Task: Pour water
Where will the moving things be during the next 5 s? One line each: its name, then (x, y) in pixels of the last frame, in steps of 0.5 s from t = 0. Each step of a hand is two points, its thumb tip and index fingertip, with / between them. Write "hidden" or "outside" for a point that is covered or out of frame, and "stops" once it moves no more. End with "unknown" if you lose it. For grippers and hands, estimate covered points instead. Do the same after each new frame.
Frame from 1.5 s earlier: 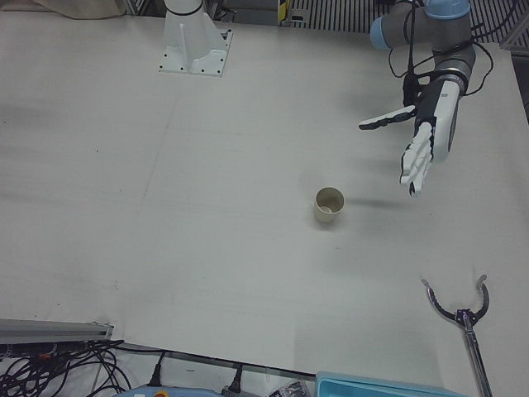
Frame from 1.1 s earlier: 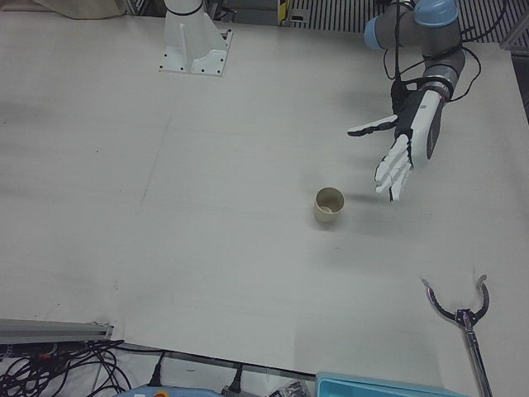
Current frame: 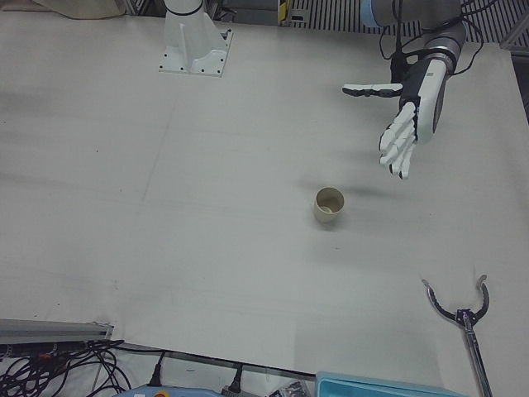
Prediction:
right robot hand: (343, 88)/(382, 160) (352, 101)/(391, 174) (361, 113)/(401, 188) (360, 129)/(397, 202) (344, 149)/(370, 216) (340, 159)/(363, 224) (339, 164)/(363, 230) (339, 170)/(364, 237) (330, 166)/(352, 233) (330, 167)/(353, 234) (326, 172)/(349, 237)

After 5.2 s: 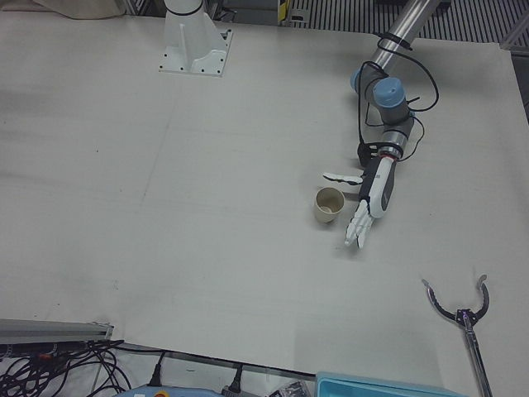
small gray-beige cup: (329, 204) (329, 204) (329, 204) (328, 204) (325, 204) (321, 203) (319, 202) (317, 200) (313, 197) (308, 194) (307, 194)
right robot hand: (323, 175)/(347, 239) (320, 176)/(343, 241) (316, 177)/(339, 244) (313, 179)/(334, 244) (309, 180)/(325, 233) (305, 181)/(315, 223) (301, 183)/(308, 214) (300, 190)/(305, 212) (297, 192)/(301, 210) (294, 190)/(297, 207) (294, 190)/(295, 206)

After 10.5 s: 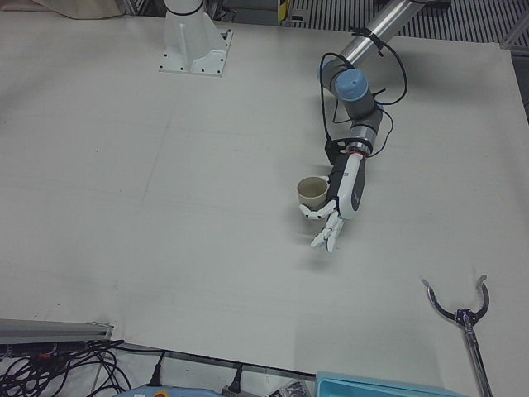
small gray-beige cup: (312, 194) (306, 189) (277, 182) (244, 174) (203, 175) (168, 174) (148, 165) (128, 156) (111, 148) (106, 143) (102, 140)
white cup with cream interior: hidden hidden hidden hidden hidden hidden hidden hidden (5, 102) (22, 114) (34, 120)
right robot hand: (301, 189)/(300, 206) (295, 185)/(294, 201) (267, 178)/(264, 194) (234, 170)/(229, 186) (195, 170)/(188, 185) (161, 169)/(152, 184) (141, 161)/(131, 177) (122, 152)/(111, 170) (105, 144)/(93, 163) (100, 139)/(88, 156) (96, 136)/(84, 153)
left robot hand: outside outside outside outside outside outside outside outside (22, 98)/(4, 135) (43, 109)/(25, 143) (58, 113)/(40, 146)

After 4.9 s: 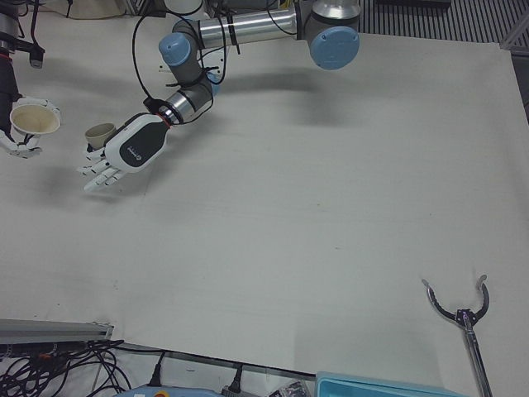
small gray-beige cup: (103, 139) (101, 143) (117, 151) (134, 159) (151, 167) (185, 178) (220, 190) (263, 202) (306, 214) (327, 219) (323, 218)
white cup with cream interior: (35, 123) (31, 110) hidden hidden hidden hidden hidden hidden hidden hidden hidden
right robot hand: (97, 135)/(85, 151) (95, 139)/(83, 157) (111, 147)/(100, 163) (127, 155)/(116, 170) (142, 163)/(132, 177) (176, 173)/(167, 189) (212, 184)/(203, 202) (255, 194)/(248, 213) (298, 204)/(292, 225) (316, 206)/(315, 230) (307, 196)/(313, 234)
left robot hand: (59, 117)/(41, 150) (56, 103)/(38, 135) outside outside outside outside outside outside outside outside outside

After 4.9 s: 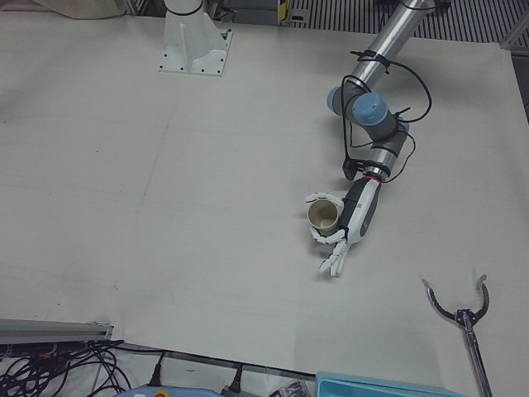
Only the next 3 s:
right robot hand: (306, 199)/(311, 228) (309, 188)/(318, 251) (314, 177)/(328, 272) (337, 167)/(359, 274) (355, 160)/(384, 276) stops

